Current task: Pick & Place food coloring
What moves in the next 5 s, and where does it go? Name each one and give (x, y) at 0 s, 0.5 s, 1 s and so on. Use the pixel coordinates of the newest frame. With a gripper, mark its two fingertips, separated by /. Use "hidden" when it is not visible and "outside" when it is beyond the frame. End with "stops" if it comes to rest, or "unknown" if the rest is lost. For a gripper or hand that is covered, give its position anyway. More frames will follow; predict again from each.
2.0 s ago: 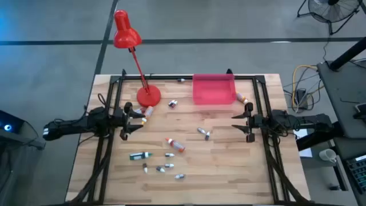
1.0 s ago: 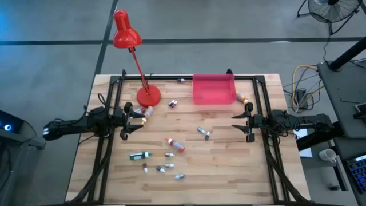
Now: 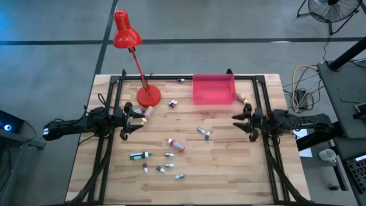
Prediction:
robot's right gripper: (233, 124)/(232, 118) (235, 112)/(233, 111) (244, 91)/(243, 89) (239, 79)/(243, 80) (237, 83)/(243, 83) (243, 99)/(248, 96) (244, 104)/(248, 101) (243, 104)/(247, 100) (243, 105)/(247, 101) (243, 103)/(245, 100) (249, 104)/(252, 102)

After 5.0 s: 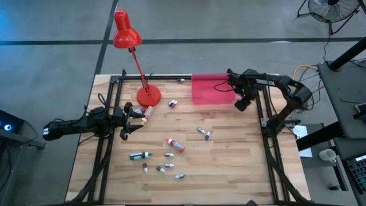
large yellow food coloring bottle: hidden (246, 117) (248, 134) (252, 152) (248, 160) (243, 162) (242, 162) (240, 163) (234, 169) (232, 170) (230, 170)
robot's right gripper: (249, 104)/(252, 102) (249, 120)/(253, 119) (246, 143)/(250, 142) (256, 166)/(261, 164) (248, 171)/(253, 168) (245, 172)/(250, 169) (244, 171)/(251, 169) (240, 169)/(246, 165) (228, 160)/(233, 155) (224, 161)/(230, 157) (226, 163)/(232, 159)

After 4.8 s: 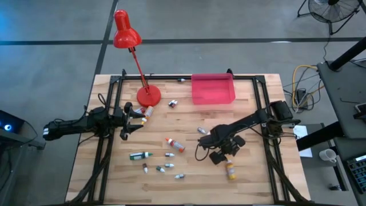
large yellow food coloring bottle: (230, 170) (228, 171) (229, 172) (219, 160) (214, 135) (216, 109) hidden (227, 98) (229, 97) hidden hidden
robot's right gripper: (227, 161)/(233, 157) (223, 165)/(230, 162) (223, 167)/(229, 165) (222, 164)/(225, 162) (207, 123)/(210, 121) (215, 88)/(219, 86) (223, 84)/(226, 84) (228, 87)/(232, 87) (228, 89)/(232, 88) (227, 90)/(234, 89) (224, 101)/(231, 97)

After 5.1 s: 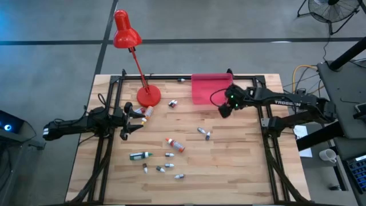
robot's left gripper: (146, 117)/(145, 125) (146, 117)/(145, 125) (146, 117)/(145, 125) (146, 117)/(145, 125) (144, 114)/(141, 118) (140, 105)/(136, 105) (140, 104)/(136, 104) (141, 105)/(138, 105) stops
robot's right gripper: (222, 108)/(228, 104) (220, 122)/(223, 115) (215, 135)/(211, 127) (208, 133)/(206, 125) (206, 133)/(205, 124) (203, 132)/(204, 124) (203, 132)/(204, 124) (205, 133)/(203, 124) (212, 139)/(207, 132) stops

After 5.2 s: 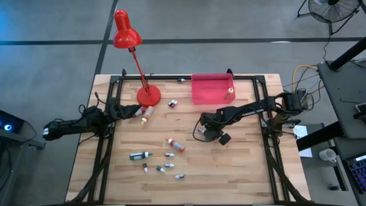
small blue food coloring bottle: hidden hidden hidden hidden (207, 130) (206, 132) hidden hidden hidden (241, 145) (238, 149)
robot's right gripper: (210, 137)/(207, 134) (210, 137)/(208, 134) (209, 136)/(208, 135) (214, 135)/(214, 134) (212, 134)/(213, 132) (213, 138)/(213, 137) (206, 130)/(207, 129) (212, 114)/(214, 113) (233, 135)/(235, 134) (242, 150)/(243, 149) (237, 153)/(239, 152)

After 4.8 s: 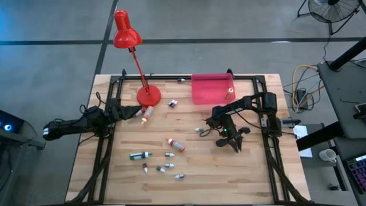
robot's right gripper: (238, 153)/(240, 152) (237, 154)/(239, 153) (234, 153)/(239, 150) (232, 151)/(236, 147) (233, 149)/(236, 143) (236, 153)/(236, 145) (237, 154)/(236, 147) stops

